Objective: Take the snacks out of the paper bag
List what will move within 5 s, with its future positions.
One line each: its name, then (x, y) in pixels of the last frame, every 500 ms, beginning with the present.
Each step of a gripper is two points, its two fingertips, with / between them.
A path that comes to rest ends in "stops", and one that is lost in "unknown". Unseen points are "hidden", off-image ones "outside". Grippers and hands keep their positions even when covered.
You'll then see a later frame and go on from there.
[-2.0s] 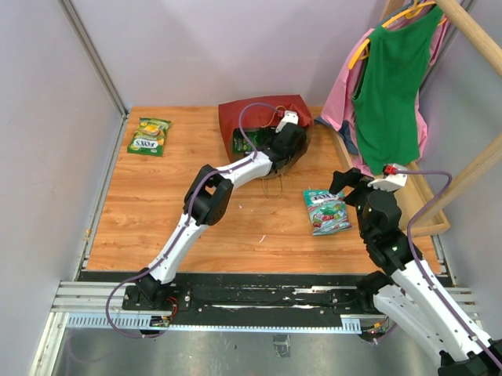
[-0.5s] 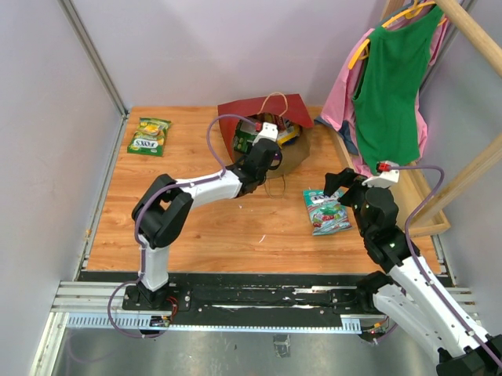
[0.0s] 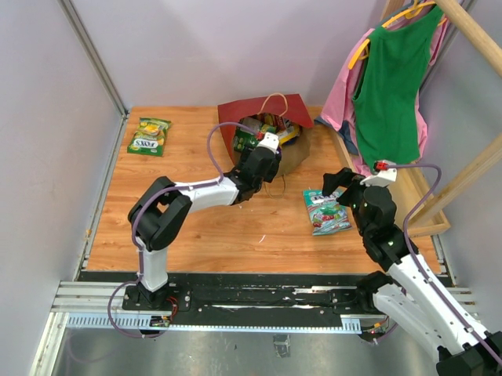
green Fox's candy packet: (251, 138) (253, 137) (254, 137) (255, 138) (255, 138) (254, 139) (261, 146) (271, 155) (228, 161) (206, 174) (183, 188)
robot's left gripper: (249, 159)/(268, 166) (254, 155)/(273, 164) (263, 151)/(280, 161) (264, 153)/(276, 160) (268, 155)/(270, 156) (267, 156)/(267, 157) (274, 144)/(274, 144) (261, 142)/(261, 142) (213, 155)/(213, 155) (181, 178)/(181, 178) (159, 187)/(159, 187)
robot's right gripper: (327, 174)/(353, 181) (325, 173)/(351, 181) (328, 173)/(353, 180) (327, 152)/(352, 157) (329, 148)/(352, 152) (327, 147)/(350, 151) (326, 146)/(348, 150) (323, 146)/(346, 150) (313, 143)/(334, 146) (311, 143)/(332, 145) (307, 146)/(327, 149)

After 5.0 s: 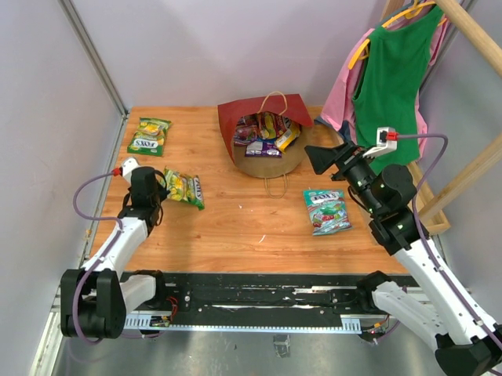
green Fox's candy packet: (182, 189) (177, 191) (171, 192) (166, 194) (167, 193) (167, 193) (170, 190) (173, 186) stops
robot's left gripper: (158, 187)/(158, 187) (145, 203)/(146, 203) (141, 204)/(141, 203) (127, 205)/(139, 183) (132, 195)/(145, 174) (156, 199)/(171, 181) (161, 196)/(176, 178) (159, 186)/(173, 168) (153, 186)/(168, 167) (160, 187)/(178, 175) (173, 187)/(182, 182)
robot's right gripper: (307, 146)/(327, 149) (303, 144)/(321, 149) (293, 144)/(306, 152) (291, 144)/(301, 152) (289, 143)/(297, 152) (287, 146)/(296, 156) (288, 145)/(297, 156) (287, 142)/(297, 155) (278, 143)/(289, 157) (284, 151)/(298, 162) (291, 163)/(308, 169)

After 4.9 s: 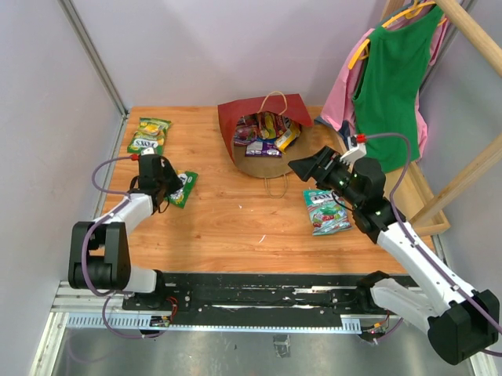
green Fox's candy packet: (173, 186) (167, 179) (160, 169) (152, 163) (147, 167) stops
small yellow snack packet: (287, 138) (287, 138) (287, 138) (287, 138) (287, 138) (287, 138) (287, 137) (289, 135) (288, 134) (279, 146) (268, 164)
robot's left gripper: (171, 186)/(181, 181) (175, 188)/(185, 182) (164, 178)/(171, 170) (148, 181)/(154, 171) (201, 157)/(224, 154) (259, 157)/(284, 167) (271, 158)/(289, 164) (264, 146)/(281, 148) (274, 143)/(285, 143) (272, 154)/(272, 154) (262, 175)/(262, 175)
robot's right gripper: (290, 162)/(307, 169) (289, 164)/(307, 171) (292, 165)/(311, 170) (295, 169)/(314, 173) (297, 176)/(319, 177) (317, 176)/(341, 179) (321, 181)/(346, 183) (320, 182)/(345, 184) (315, 180)/(339, 183) (314, 180)/(337, 183) (312, 181)/(335, 183)

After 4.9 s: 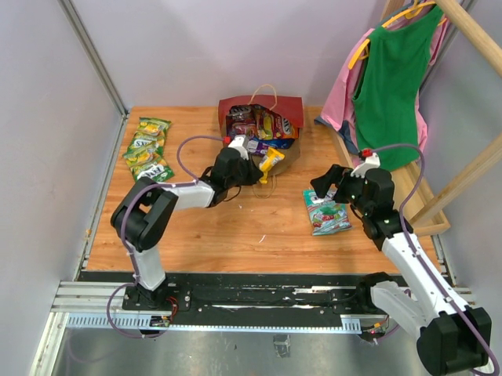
small yellow snack packet: (270, 163) (260, 175) (214, 179) (181, 182) (178, 166) (182, 134) (177, 132) stops
robot's left gripper: (263, 173)/(263, 173) (250, 185)/(250, 186) (206, 187)/(206, 187) (170, 196)/(170, 195) (177, 180)/(177, 180) (178, 142)/(178, 141) (169, 137)/(185, 126) (233, 136)/(259, 148) (250, 157)/(275, 164) (261, 169)/(281, 160) (268, 172)/(279, 156)
robot's right gripper: (312, 181)/(335, 183) (311, 179)/(333, 183) (307, 180)/(328, 185) (308, 180)/(330, 184) (306, 182)/(327, 186) (306, 185)/(328, 188) (308, 185)/(330, 187) (306, 187)/(327, 190) (305, 187)/(326, 190) (311, 187)/(333, 189) (312, 187)/(336, 187)

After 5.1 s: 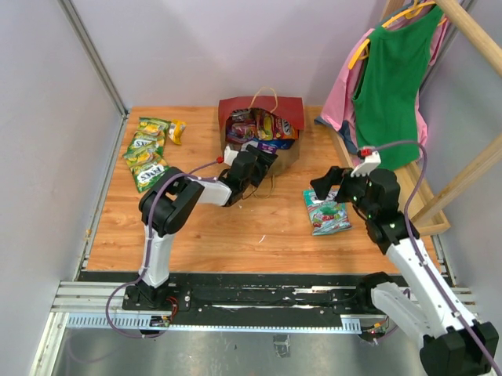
purple candy packet: (260, 147) (254, 148) (251, 147) (251, 146) (251, 147) (248, 156) (248, 155) (250, 153) (255, 151) (259, 147) (261, 143)
robot's left gripper: (265, 171)/(275, 155) (253, 160)/(260, 143) (243, 148)/(253, 133) (246, 148)/(257, 134) (246, 148)/(256, 134) (249, 153)/(261, 138) (238, 149)/(253, 137) (237, 167)/(252, 157) (249, 157)/(251, 156) (264, 143)/(264, 143) (259, 148)/(259, 148)
robot's right gripper: (312, 181)/(336, 180) (284, 151)/(307, 141) (256, 140)/(276, 120) (239, 107)/(251, 95) (246, 109)/(246, 109) (247, 106)/(248, 105) (248, 106)/(248, 106) (248, 109)/(249, 108) (249, 109)/(249, 109) (263, 102)/(263, 102) (263, 103)/(263, 102)

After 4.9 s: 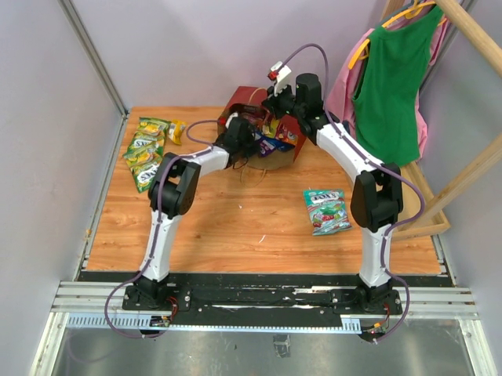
purple candy packet: (261, 144) (261, 137) (216, 158) (174, 188) (149, 203) (137, 210) (136, 198) (130, 203) (133, 228) (143, 250) (142, 250)
robot's left gripper: (261, 148)/(261, 148) (258, 126)/(258, 126) (212, 144)/(212, 144) (154, 176)/(154, 176) (137, 201)/(137, 200) (128, 196)/(128, 196) (132, 193)/(132, 193) (123, 194)/(123, 194) (114, 182)/(124, 162) (127, 226)/(141, 200) (143, 244)/(156, 221)
robot's right gripper: (263, 103)/(263, 102) (262, 102)/(263, 102) (265, 112)/(265, 112) (264, 111)/(264, 111) (264, 116)/(265, 116) (265, 115)/(265, 115) (263, 116)/(264, 115) (263, 114)/(264, 114) (261, 115)/(261, 114) (261, 121)/(262, 120) (264, 127)/(264, 127)

